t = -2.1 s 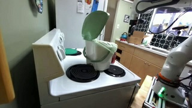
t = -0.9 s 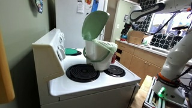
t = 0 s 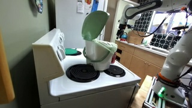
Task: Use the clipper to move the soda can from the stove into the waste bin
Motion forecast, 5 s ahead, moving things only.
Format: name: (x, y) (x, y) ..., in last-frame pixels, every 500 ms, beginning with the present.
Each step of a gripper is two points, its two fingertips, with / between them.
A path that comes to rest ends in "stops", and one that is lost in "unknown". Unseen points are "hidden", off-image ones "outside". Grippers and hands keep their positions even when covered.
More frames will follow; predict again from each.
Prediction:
gripper: (120, 38)/(117, 39) (117, 41)/(114, 41) (111, 43)/(108, 43) (105, 49)/(102, 50) (104, 49)/(101, 50) (103, 52)/(100, 53) (101, 53)/(97, 54) (101, 54)/(97, 54) (101, 54)/(99, 55) (102, 55)/(101, 56) (104, 56)/(101, 56)

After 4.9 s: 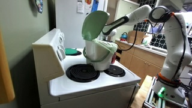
red soda can: (113, 57) (113, 57) (113, 57) (113, 57) (113, 58) (114, 57) (115, 55) hidden hidden hidden (121, 40)
gripper: (104, 56)/(101, 56) (105, 57)/(102, 57) (106, 57)/(103, 57) (107, 58)/(104, 58) (108, 58)/(105, 58) (108, 58)/(106, 59) (108, 56)/(106, 56) (109, 55)/(107, 55) (107, 52)/(104, 51) (107, 50)/(104, 49) (115, 45)/(112, 44)

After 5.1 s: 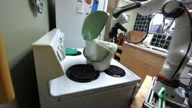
red soda can: (121, 40) (120, 33) (116, 31) (114, 29) (110, 30) (105, 31) (103, 33) (102, 34) (101, 34) (100, 39) hidden
gripper: (115, 45)/(112, 43) (116, 39)/(113, 37) (114, 38)/(110, 36) (113, 37)/(109, 35) (109, 37)/(104, 35) (106, 38)/(101, 36) (103, 38)/(99, 37) (102, 39)/(98, 37) stops

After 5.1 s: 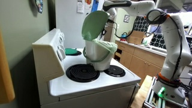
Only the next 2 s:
gripper: (101, 39)/(98, 38) (102, 36)/(98, 35) (107, 27)/(101, 24) (114, 28)/(108, 24) (115, 30)/(110, 28)

